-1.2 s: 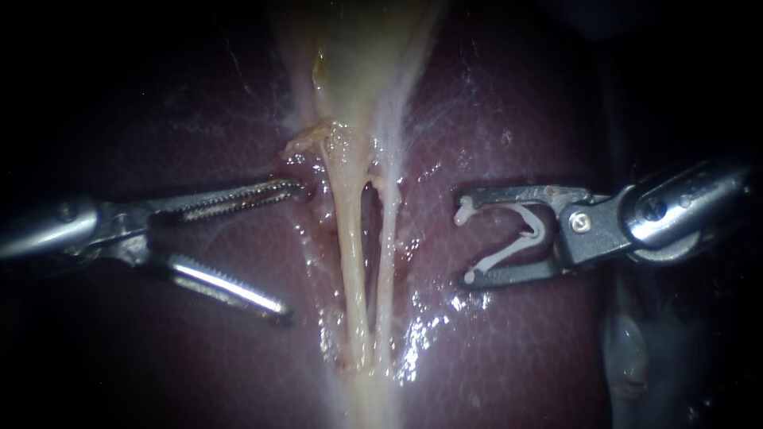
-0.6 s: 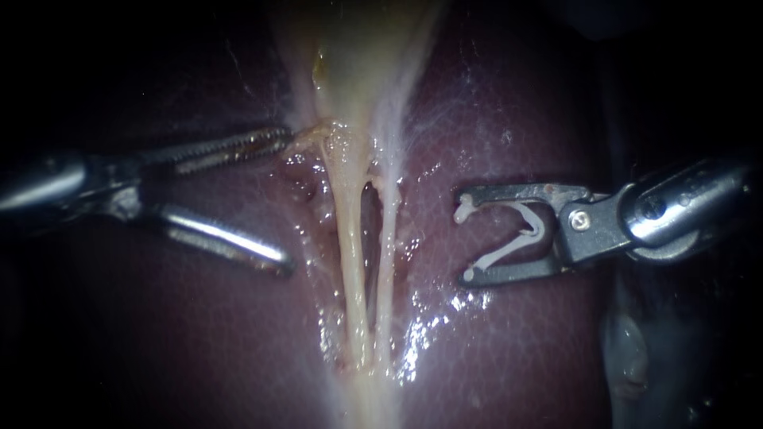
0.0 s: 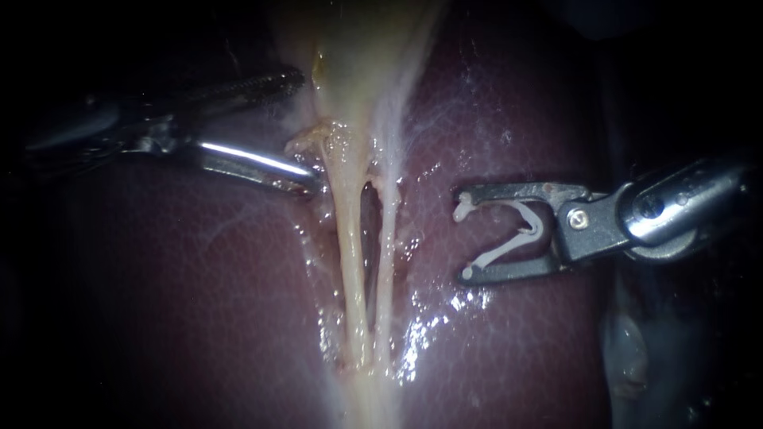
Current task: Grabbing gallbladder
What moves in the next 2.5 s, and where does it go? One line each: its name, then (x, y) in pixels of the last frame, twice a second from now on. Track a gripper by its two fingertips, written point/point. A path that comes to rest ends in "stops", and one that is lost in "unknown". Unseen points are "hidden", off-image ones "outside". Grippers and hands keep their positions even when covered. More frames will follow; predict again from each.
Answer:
yellow-green gallbladder: (355, 69) (360, 68) (363, 68) (354, 66) (342, 63) (330, 60)
left gripper: (303, 79)/(317, 185) (321, 102)/(333, 175) (328, 121)/(334, 154) (310, 114)/(314, 136) (286, 102)/(289, 119) (262, 91)/(263, 102)

